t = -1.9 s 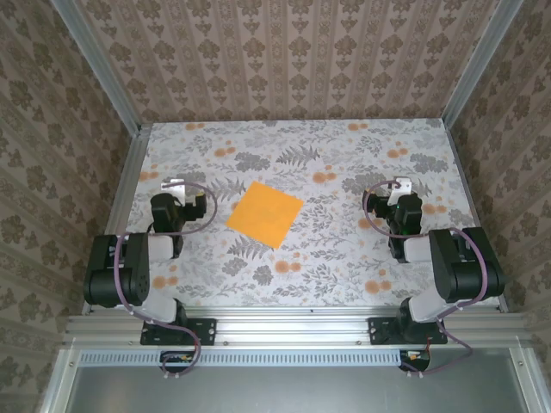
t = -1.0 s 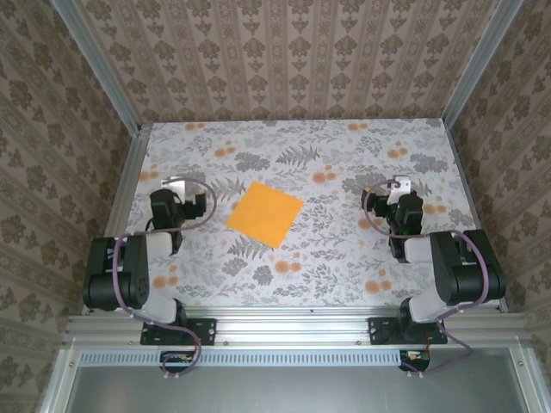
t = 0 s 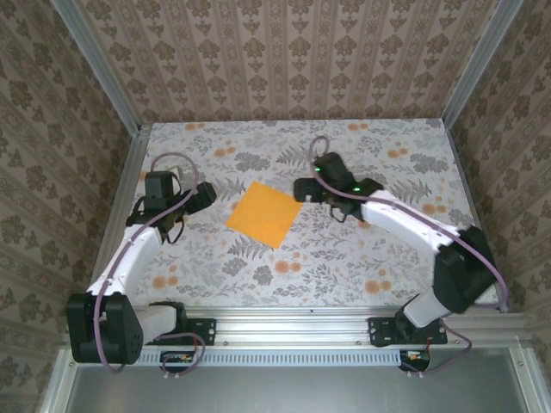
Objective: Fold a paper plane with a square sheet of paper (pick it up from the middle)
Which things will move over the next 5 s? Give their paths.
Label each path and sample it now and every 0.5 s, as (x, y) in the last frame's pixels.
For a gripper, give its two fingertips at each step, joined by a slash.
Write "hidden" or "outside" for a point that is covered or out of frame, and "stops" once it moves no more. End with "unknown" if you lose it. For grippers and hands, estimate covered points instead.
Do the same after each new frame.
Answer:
orange paper sheet: (264, 214) (264, 214) (275, 224) (291, 237) (291, 237) (291, 237) (290, 238) (290, 239) (287, 234) (280, 220) (282, 226)
robot's left gripper: (184, 202)/(209, 191) (178, 211)/(201, 196) (180, 214)/(202, 198) (198, 217)/(221, 204) (206, 222)/(230, 208) (206, 226)/(229, 212) (206, 225)/(229, 212) (206, 226)/(229, 212) (209, 227)/(232, 213) (235, 218)/(254, 206) (264, 229)/(275, 223)
robot's right gripper: (301, 188)/(331, 188) (247, 223)/(264, 223) (247, 237)/(264, 236) (285, 252)/(308, 246) (282, 233)/(312, 232) (278, 235)/(308, 234) (277, 239)/(306, 239) (281, 240)/(303, 239) (281, 237)/(289, 238) (280, 219)/(285, 221) (287, 232)/(293, 235)

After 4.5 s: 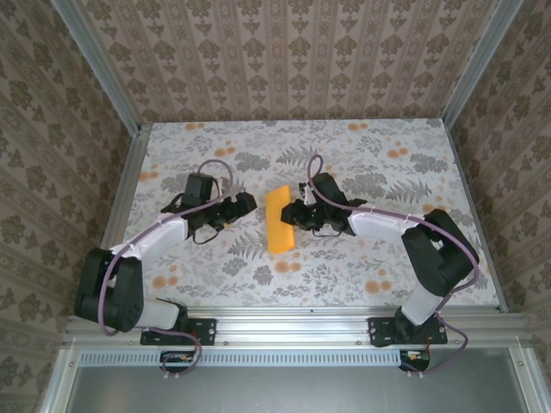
orange paper sheet: (280, 220) (282, 226) (284, 231) (287, 234) (289, 234) (293, 235) stops
robot's left gripper: (235, 218)/(254, 206) (264, 229)/(275, 223) (275, 229)/(278, 227) (278, 233)/(279, 233) (281, 233)/(282, 232) (285, 230)/(286, 230) (286, 229)/(288, 228) (263, 224)/(272, 218) (256, 226)/(265, 220) (257, 226)/(266, 221) (267, 224)/(275, 220)
robot's right gripper: (280, 219)/(285, 221) (287, 232)/(293, 235) (288, 231)/(294, 235) (289, 231)/(300, 236) (291, 231)/(304, 232) (299, 237)/(309, 238) stops

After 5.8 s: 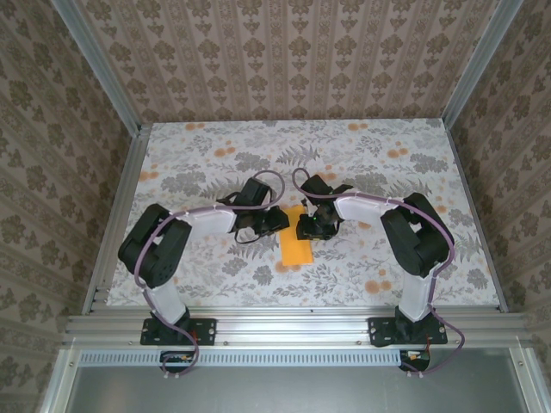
robot's right gripper: (301, 239)/(310, 239) (301, 239)/(310, 239) (301, 239)/(310, 239) (300, 230)/(312, 231) (294, 233)/(298, 233) (301, 235)/(305, 236) (296, 227)/(300, 229) (300, 227)/(303, 228) (294, 217)/(298, 219) (300, 210)/(303, 212) (300, 209)/(303, 211)

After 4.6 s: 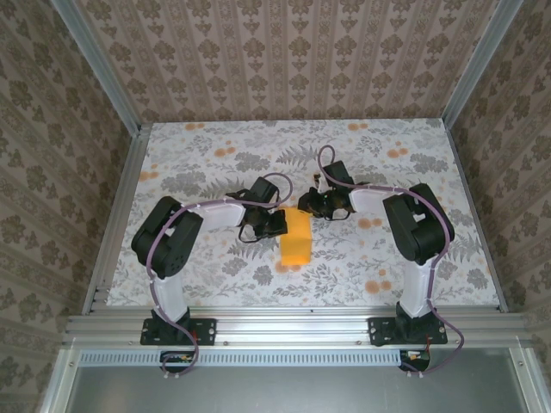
robot's left gripper: (283, 234)/(283, 234) (283, 234)/(283, 234) (283, 233)/(284, 233) (283, 233)/(284, 233) (283, 233)/(284, 233) (283, 234)/(284, 234) (284, 234)/(284, 234) (284, 233)/(284, 233) (283, 233)/(285, 233) (293, 224)/(296, 222) (301, 224)/(303, 223)
robot's right gripper: (298, 209)/(301, 211) (304, 206)/(307, 208) (302, 217)/(305, 219) (301, 243)/(304, 244) (301, 245)/(304, 247) (305, 254)/(308, 256) (307, 261)/(311, 263) (305, 252)/(308, 254) (304, 256)/(307, 257) (297, 258)/(299, 259) (295, 258)/(298, 259)

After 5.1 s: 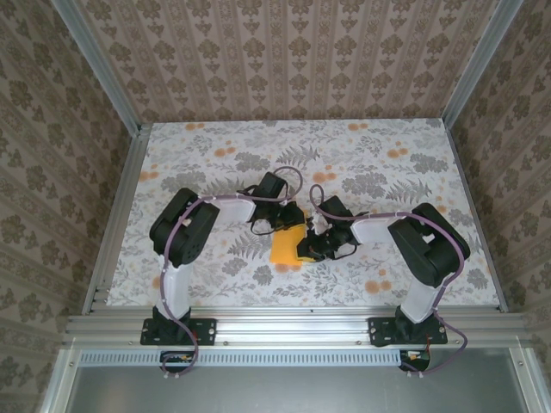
robot's right gripper: (296, 258)/(298, 259) (297, 245)/(300, 247) (298, 235)/(300, 236) (302, 242)/(303, 243) (296, 231)/(297, 232) (296, 236)/(297, 237) (299, 259)/(300, 260) (301, 251)/(303, 252) (294, 239)/(295, 240) (298, 250)/(299, 251) (307, 269)/(309, 270)

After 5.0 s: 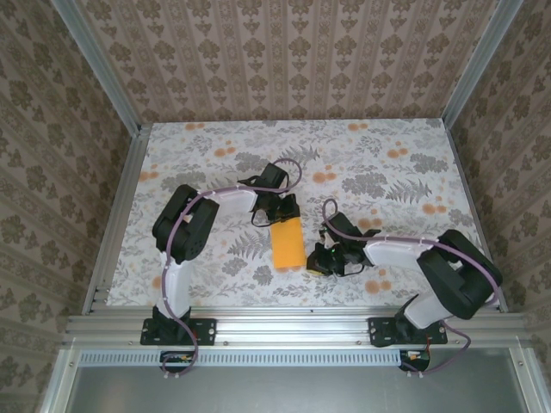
robot's left gripper: (296, 217)/(296, 217) (299, 215)/(300, 215) (300, 213)/(301, 212) (299, 213)/(300, 213) (298, 213)/(299, 213) (298, 213)/(299, 213) (298, 213)/(299, 213) (294, 207)/(302, 204) (252, 211)/(268, 202) (250, 243)/(267, 234) (262, 258)/(277, 248)
robot's right gripper: (307, 269)/(308, 270) (297, 243)/(299, 244) (297, 249)/(298, 250) (298, 233)/(299, 234) (296, 229)/(297, 230) (296, 247)/(298, 248) (295, 262)/(297, 262) (297, 249)/(303, 251) (286, 224)/(294, 225) (290, 227)/(299, 228) (291, 226)/(299, 228)

